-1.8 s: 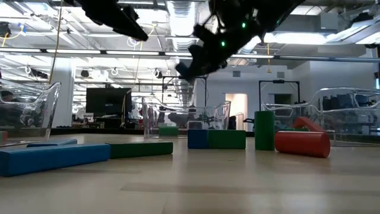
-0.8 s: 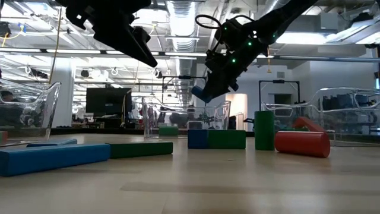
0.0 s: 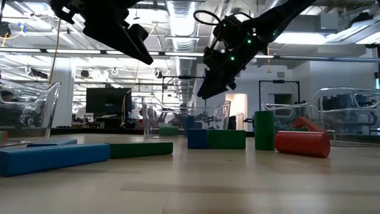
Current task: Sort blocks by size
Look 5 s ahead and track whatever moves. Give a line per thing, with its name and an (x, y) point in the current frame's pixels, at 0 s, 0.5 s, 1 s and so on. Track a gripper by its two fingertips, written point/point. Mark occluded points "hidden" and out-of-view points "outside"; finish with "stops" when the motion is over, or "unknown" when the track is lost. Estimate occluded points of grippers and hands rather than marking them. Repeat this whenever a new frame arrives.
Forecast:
short blue rectangular block: (198, 139) (198, 139) (198, 139) (198, 139) (198, 139) (198, 139) (198, 139) (198, 139) (199, 139) (190, 91) (179, 30)
thick green rectangular block: (227, 139) (227, 139) (227, 139) (227, 139) (227, 139) (227, 139) (227, 139) (227, 139) (233, 140) stops
robot's left gripper: (149, 61)/(137, 57) (146, 61)/(133, 55) (143, 61)/(130, 55) (144, 61)/(130, 55) (149, 99)/(134, 98) (155, 92)/(141, 91) (174, 105)/(163, 105) (196, 134)/(191, 136) (197, 137)/(196, 137) (188, 104)/(187, 104) (174, 15)/(173, 13)
robot's right gripper: (197, 97)/(203, 99) (194, 89)/(199, 91) (202, 67)/(206, 70) (225, 72)/(225, 74) (248, 67)/(243, 70) (246, 93)/(239, 94) (256, 92)/(247, 93) (258, 89)/(249, 91) (257, 88)/(248, 90) (249, 83)/(240, 85) (213, 56)/(210, 53)

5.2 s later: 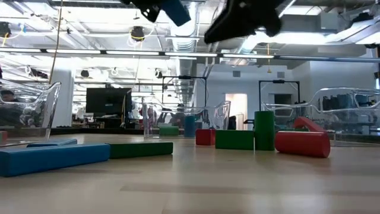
short blue rectangular block: (175, 10) (176, 4) (178, 1) (180, 0) (181, 0) (187, 2) (188, 5) (195, 16) (205, 30) (232, 59) (260, 70)
robot's left gripper: outside outside outside outside outside outside outside outside (158, 12)/(150, 3) (139, 44)/(132, 38) (135, 41)/(126, 34)
robot's right gripper: (205, 43)/(205, 37) (197, 1)/outside outside outside outside outside (179, 0)/outside (181, 4)/(181, 1) (200, 35)/(201, 32) (225, 61)/(226, 59) (256, 72)/(257, 69)

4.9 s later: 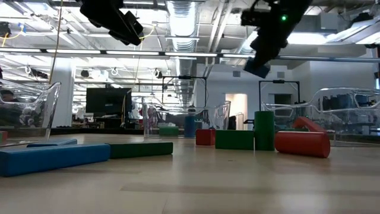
short blue rectangular block: (256, 68) (281, 82) (301, 98) (307, 109) (309, 118) (309, 123) stops
robot's left gripper: (136, 41)/(127, 35) (127, 57)/(117, 51) (124, 63)/(114, 58) (118, 14)/(105, 5) (109, 1)/outside (107, 4)/outside (106, 5)/outside (104, 12)/(89, 2) (105, 19)/(90, 9) stops
robot's right gripper: (251, 70)/(253, 68) (277, 84)/(279, 82) (300, 100)/(301, 98) (309, 117)/(311, 115) (303, 111)/(307, 108) (291, 93)/(296, 92) (270, 74)/(272, 75) (251, 43)/(248, 49) (218, 84)/(214, 88) (178, 128)/(174, 124) (158, 140)/(155, 137)

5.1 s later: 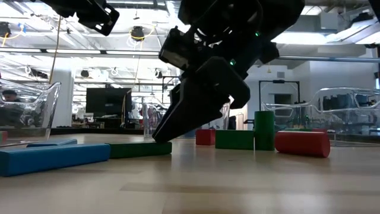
long flat green block: (140, 150) (140, 150) (135, 149) (142, 86) (157, 23) (160, 20) (160, 22) (157, 17) (156, 14) (155, 18) (139, 26)
robot's left gripper: (105, 18)/(90, 9) (106, 17)/(91, 7) (107, 15)/(92, 5) (113, 15)/(99, 7) (134, 9)/(124, 4) (144, 3)/outside (156, 8)/(150, 4) (155, 14)/(148, 11) (154, 17)/(149, 15) (153, 16)/(150, 16) (143, 24)/(139, 24)
robot's right gripper: (158, 139)/(154, 136) (159, 154)/(154, 150) (158, 151)/(154, 149) (159, 77)/(157, 80) (169, 29)/(171, 31) (171, 27)/(175, 28) (171, 27)/(175, 28) (170, 24)/(173, 24) (168, 20)/(172, 21) (169, 20)/(172, 21) (174, 32)/(179, 33)

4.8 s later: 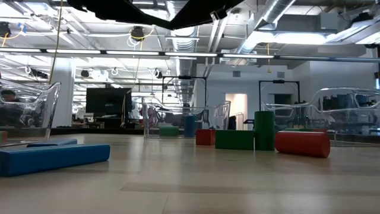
long flat green block: (153, 21) (118, 33) (34, 39) hidden hidden (2, 124) hidden hidden hidden hidden hidden
robot's left gripper: (151, 20)/(147, 20) (116, 31)/(110, 30) (34, 36)/(22, 28) outside outside (2, 68)/outside (56, 28)/(32, 11) (74, 15)/outside (86, 9)/outside (101, 28)/(80, 20) (119, 60)/(101, 58)
robot's right gripper: (171, 26)/(175, 27) (182, 44)/(186, 44) (194, 59)/(197, 58) (202, 65)/(203, 63) (205, 67)/(206, 65) (208, 68)/(208, 66) (209, 67)/(209, 65) (222, 76)/(221, 73) (234, 83)/(231, 81) (247, 89)/(244, 86) (264, 91)/(258, 89)

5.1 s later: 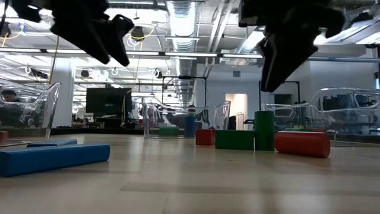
robot's left gripper: (125, 63)/(109, 62) (136, 66)/(122, 65) (136, 81)/(121, 80) (141, 72)/(125, 69) (147, 67)/(131, 63) (183, 95)/(174, 97) (209, 116)/(204, 119) (205, 123)/(200, 125) (205, 135)/(204, 136) (195, 115)/(195, 115) (186, 44)/(186, 44)
robot's right gripper: (267, 92)/(261, 91) (283, 106)/(276, 105) (292, 110)/(287, 110) (298, 117)/(293, 117) (274, 112)/(271, 110) (276, 114)/(273, 111) (278, 115)/(275, 111) (280, 115)/(276, 111) (280, 115)/(276, 111) (282, 116)/(278, 111) (272, 91)/(270, 87)

